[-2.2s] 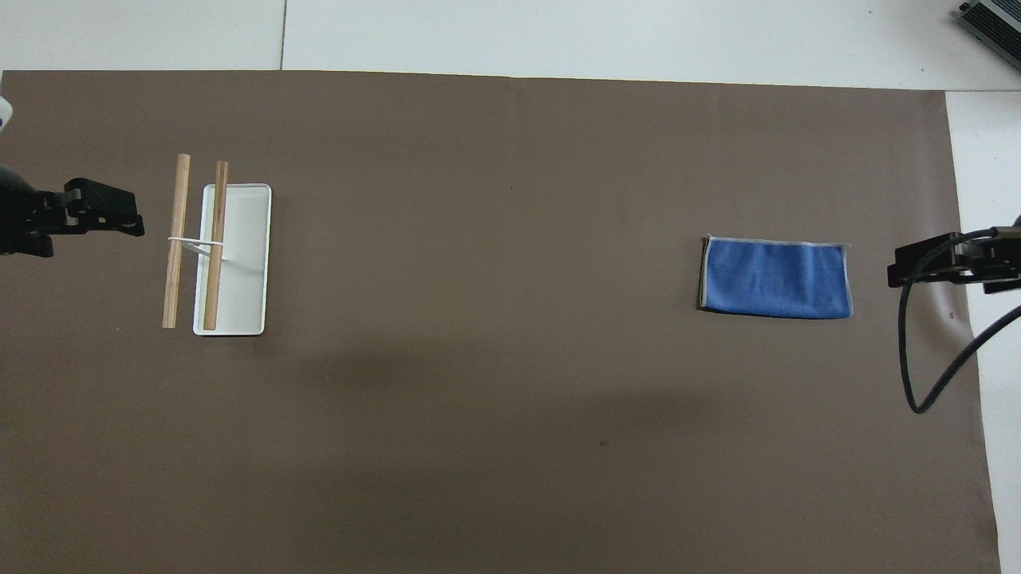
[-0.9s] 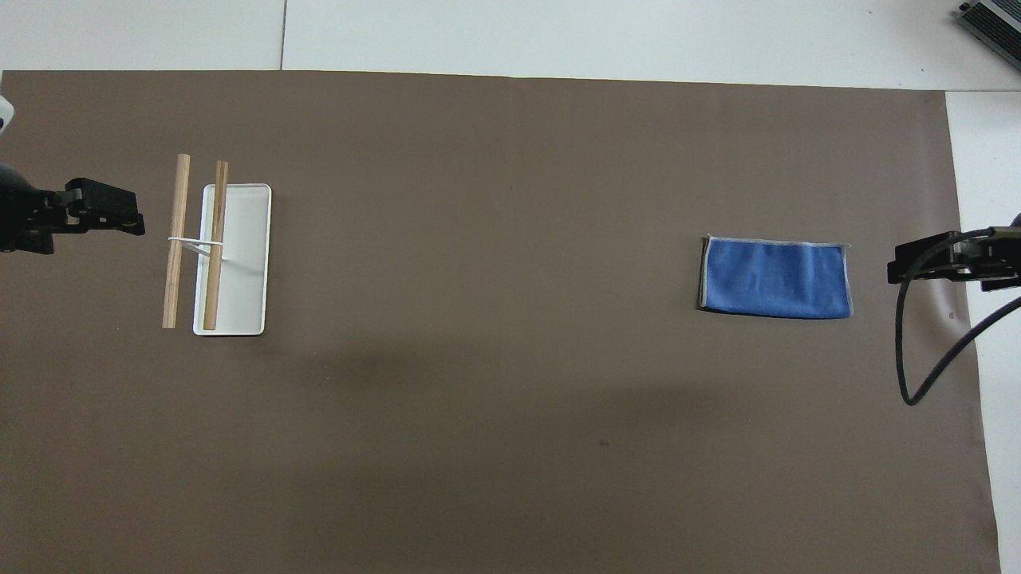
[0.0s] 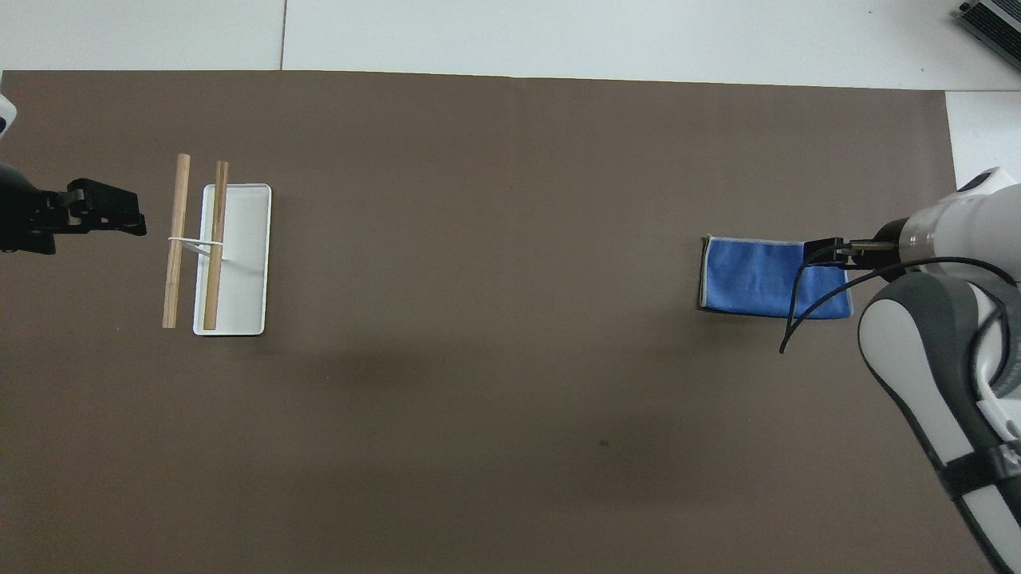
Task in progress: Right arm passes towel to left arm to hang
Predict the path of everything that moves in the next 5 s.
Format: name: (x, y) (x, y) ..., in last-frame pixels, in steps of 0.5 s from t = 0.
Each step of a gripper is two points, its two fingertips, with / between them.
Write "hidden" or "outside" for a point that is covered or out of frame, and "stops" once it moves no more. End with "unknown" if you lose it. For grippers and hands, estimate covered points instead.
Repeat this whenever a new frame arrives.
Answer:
blue towel: (775, 277) (775, 277) (775, 277) (775, 277) (775, 277) (773, 275) (772, 273) (749, 253) (714, 245) (675, 243) (604, 226)
robot's left gripper: (136, 225)/(51, 243) (137, 225)/(52, 243) (139, 226)/(53, 244) (139, 226)/(53, 244) (140, 227)/(55, 244) (142, 228)/(56, 245) (143, 229)/(58, 246) (157, 239)/(72, 255) (180, 257)/(98, 272) (235, 265)/(170, 293) (312, 250)/(266, 299)
robot's right gripper: (875, 263)/(809, 258) (834, 259)/(776, 255) (810, 271)/(755, 268) (800, 279)/(747, 276) (797, 281)/(746, 278) (785, 277)/(756, 276) (772, 274)/(768, 274) (765, 250)/(761, 250) (737, 241)/(734, 241) (700, 252)/(697, 251) (630, 231)/(628, 229)

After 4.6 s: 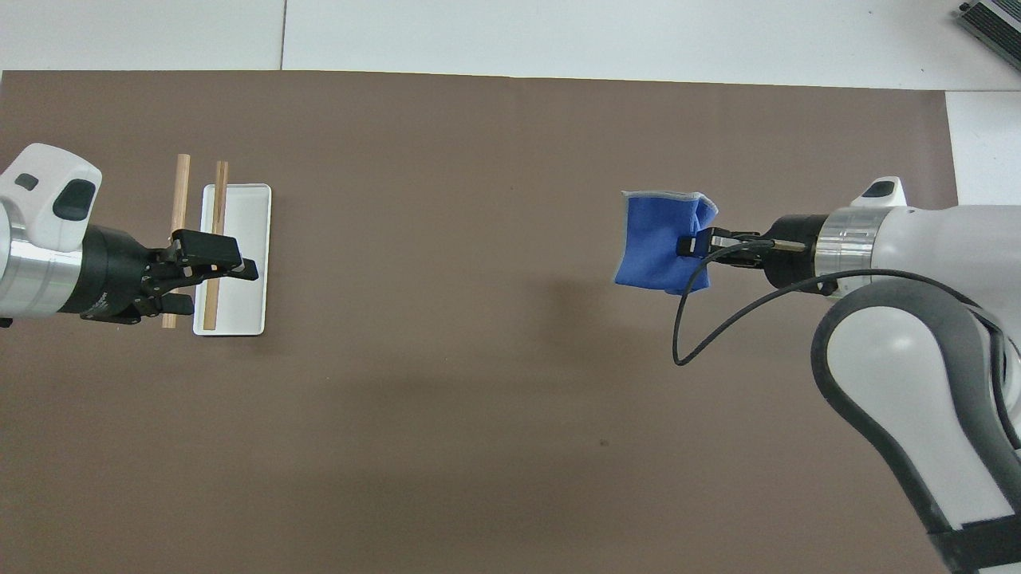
blue towel: (664, 242) (579, 219) (525, 219) (500, 227) (488, 229) (486, 228) (490, 228) (472, 250) (390, 230) (282, 205) (212, 204)
robot's left gripper: (251, 270)/(192, 303) (359, 238)/(318, 292) (447, 231)/(415, 286) (488, 230)/(458, 282) (477, 208)/(454, 259) (469, 209)/(458, 234) (464, 221)/(464, 222) (441, 209)/(441, 210) (375, 180)/(375, 181) (253, 164)/(253, 165) (171, 162)/(171, 164)
robot's right gripper: (683, 247)/(680, 246) (600, 227)/(597, 226) (543, 229)/(540, 228) (506, 246)/(503, 244) (503, 242)/(500, 240) (502, 240)/(499, 238) (502, 240)/(500, 238) (513, 241)/(499, 231) (580, 247)/(535, 219) (722, 276)/(659, 262) (852, 282)/(771, 270)

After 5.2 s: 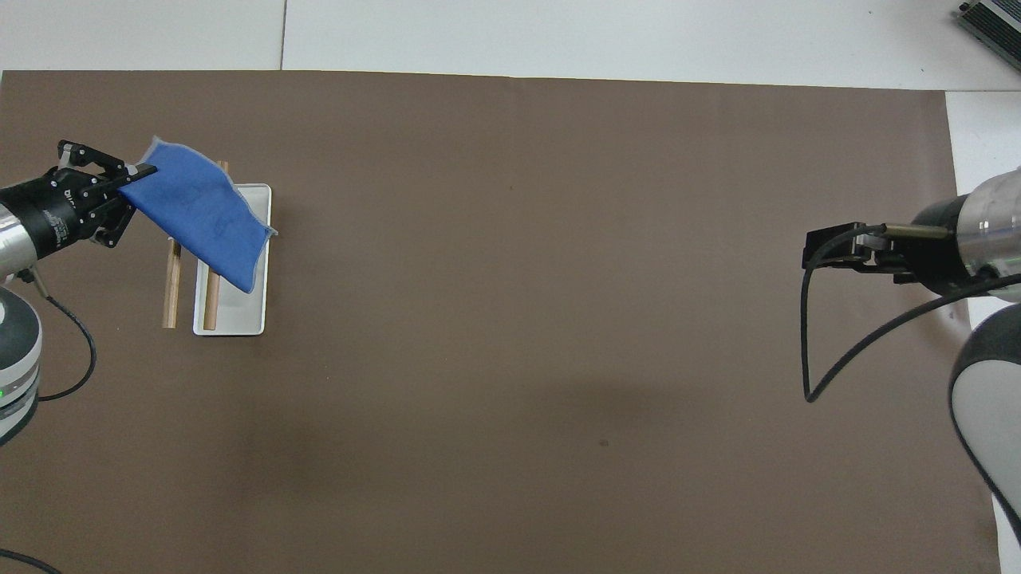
blue towel: (199, 210) (198, 222) (193, 230) (198, 235) (202, 241) (212, 242) stops
robot's left gripper: (148, 167)/(148, 169) (132, 187)/(133, 189) (127, 219)/(128, 220) (137, 240)/(138, 242) (144, 259)/(145, 262) (128, 241)/(142, 287) (101, 231)/(118, 278) (87, 231)/(84, 281) (72, 222)/(37, 268) (143, 235)/(83, 266) (148, 269)/(79, 278)
robot's right gripper: (895, 272)/(810, 258) (939, 274)/(848, 260) (932, 275)/(844, 260) (936, 272)/(848, 263) stops

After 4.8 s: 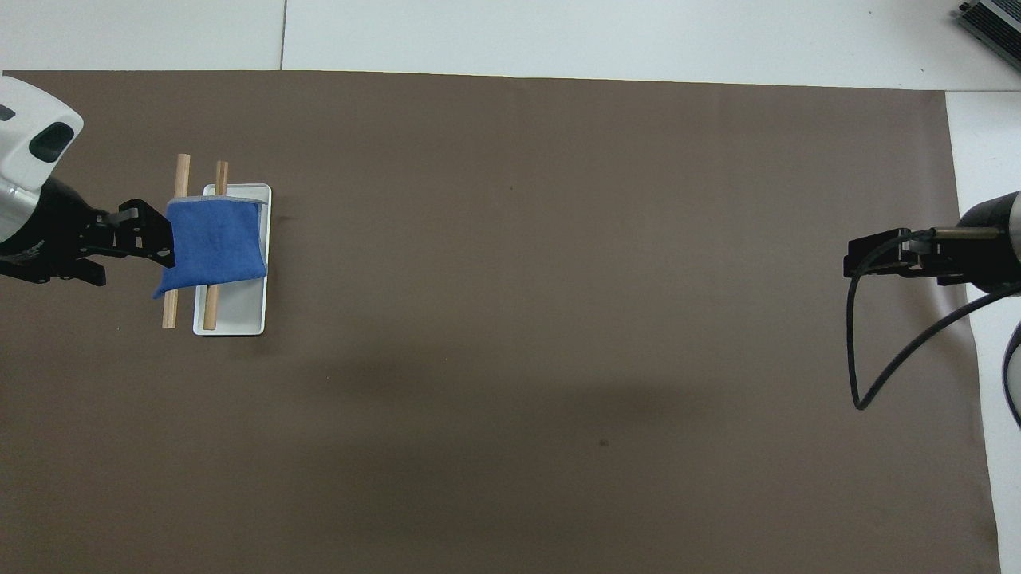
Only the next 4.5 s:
robot's left gripper: (167, 258)/(101, 275) (130, 274)/(57, 279) (123, 265)/(41, 267) (146, 246)/(65, 255) stops

